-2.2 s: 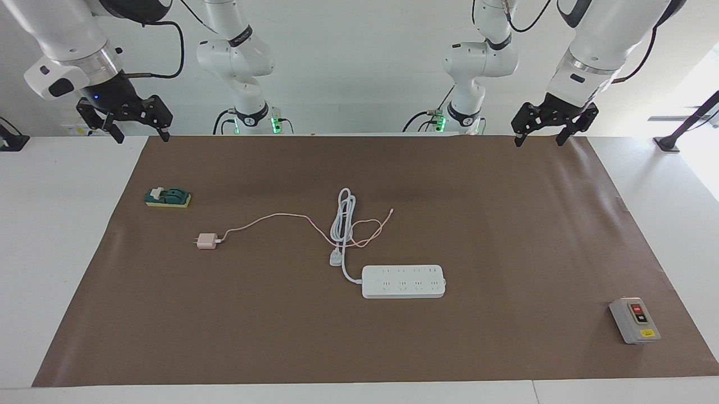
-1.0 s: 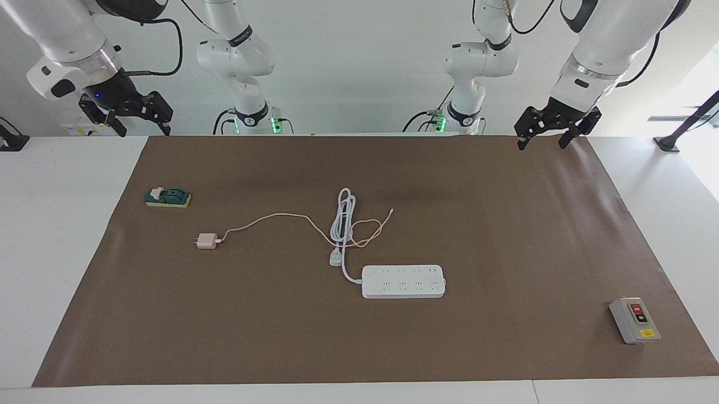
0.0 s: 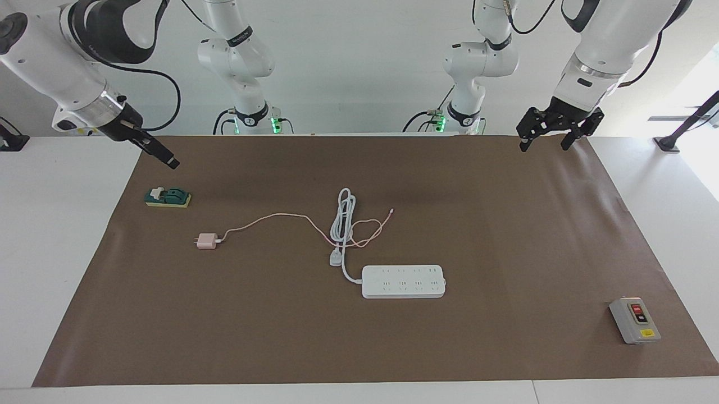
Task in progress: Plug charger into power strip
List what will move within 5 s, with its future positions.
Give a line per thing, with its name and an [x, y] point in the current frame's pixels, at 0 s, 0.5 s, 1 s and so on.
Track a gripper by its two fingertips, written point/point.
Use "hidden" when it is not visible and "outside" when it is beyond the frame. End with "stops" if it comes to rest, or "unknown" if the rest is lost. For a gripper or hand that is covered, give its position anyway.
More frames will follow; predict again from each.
pink charger with cable: [207, 240] [207, 240] [207, 240] [207, 240] [207, 240] [207, 240] [207, 240] [207, 241] [207, 245] [221, 242] [275, 230]
robot's left gripper: [526, 147]/[564, 145] [526, 151]/[564, 149] [526, 153]/[564, 151] [527, 153]/[565, 151] [529, 152]/[568, 151] [504, 168]/[539, 170] [474, 188]/[504, 195] [418, 197]/[435, 212] [399, 211]/[403, 227] [383, 213]/[383, 230] [374, 219]/[372, 236]
robot's right gripper: [154, 152]/[175, 166] [171, 181]/[172, 205] [189, 191]/[183, 217] [201, 208]/[195, 234] [199, 221]/[194, 247] [208, 229]/[203, 255] [209, 231]/[204, 257] [209, 235]/[204, 257] [208, 241]/[205, 255] [217, 241]/[215, 255] [274, 225]/[274, 240]

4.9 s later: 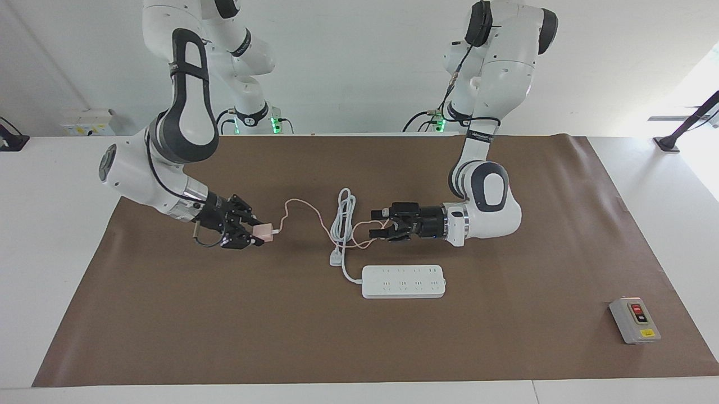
pink charger with cable: [263, 232] [320, 220] [358, 213] [364, 220] [371, 225] [373, 226] [376, 226] [393, 225] [432, 221] [453, 218] [454, 203]
robot's left gripper: [375, 216]/[373, 234] [375, 222]/[373, 239] [375, 222]/[374, 240] [375, 217]/[374, 235] [376, 214]/[375, 232] [373, 221]/[373, 230] [376, 222]/[377, 229] [397, 224]/[401, 232] [432, 217]/[440, 222] [455, 208]/[467, 211] [449, 198]/[460, 200]
robot's right gripper: [261, 229]/[261, 244] [319, 217]/[319, 232] [355, 211]/[356, 226] [366, 218]/[368, 233] [368, 221]/[370, 236] [368, 221]/[370, 236] [367, 217]/[370, 238] [324, 215]/[323, 248] [260, 200]/[266, 228] [206, 188]/[228, 205] [165, 168]/[201, 172]

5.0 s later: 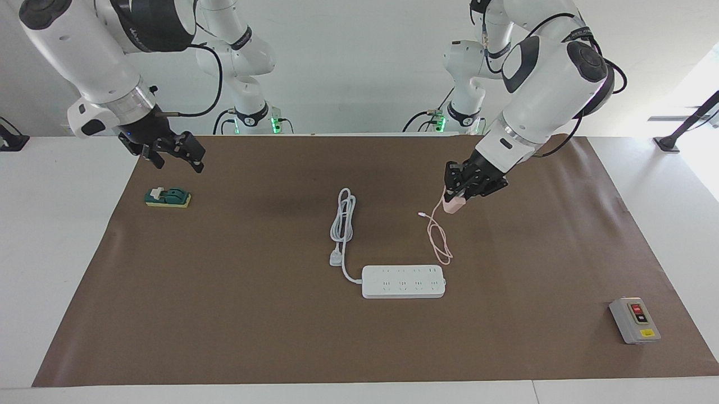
pink charger with cable: [454, 202] [476, 201] [478, 196] [485, 199] [455, 210] [440, 233] [431, 251] [430, 256] [434, 260] stops
robot's left gripper: [449, 198]/[461, 200] [472, 197]/[483, 198] [475, 194]/[486, 192] [481, 198]/[491, 194] [452, 212]/[457, 203] [439, 247]/[438, 237] [430, 259]/[428, 249] [432, 261]/[430, 250] [439, 268]/[437, 258] stops
robot's right gripper: [163, 166]/[200, 170] [140, 136]/[182, 135] [139, 125]/[182, 124] stops

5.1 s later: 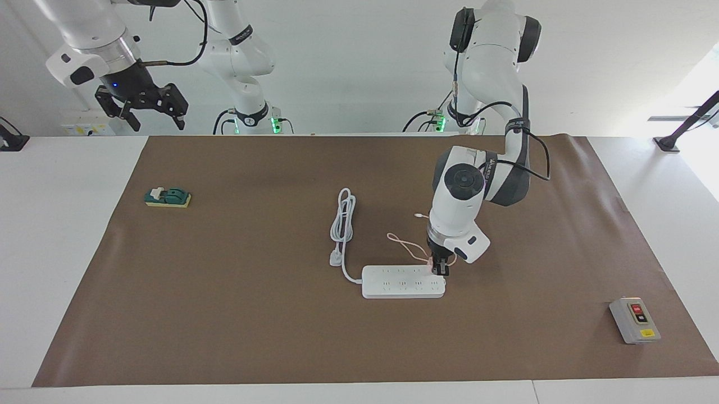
robot's left gripper: [437, 271]/[436, 260] [435, 271]/[435, 261] [435, 273]/[434, 262] [440, 275]/[440, 253] [471, 264]/[476, 235] [522, 254]/[543, 232] [564, 200]/[596, 187] [532, 180]/[568, 171] [517, 179]/[551, 171] [540, 159]/[577, 153] [541, 155]/[578, 150]

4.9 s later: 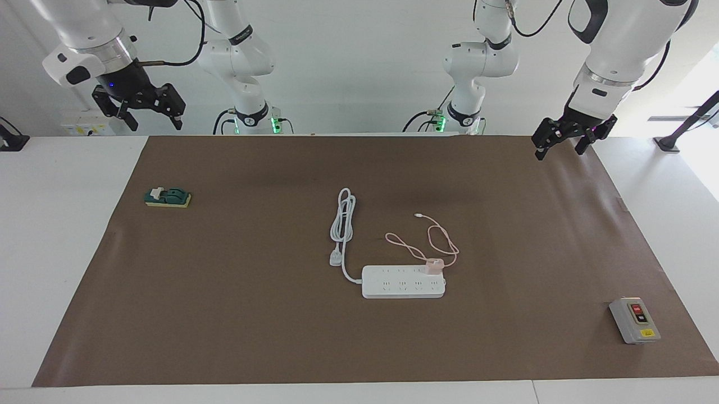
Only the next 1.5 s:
robot's left gripper: [541, 155]/[578, 150] [538, 155]/[575, 150] [529, 147]/[565, 143] [528, 147]/[564, 143]

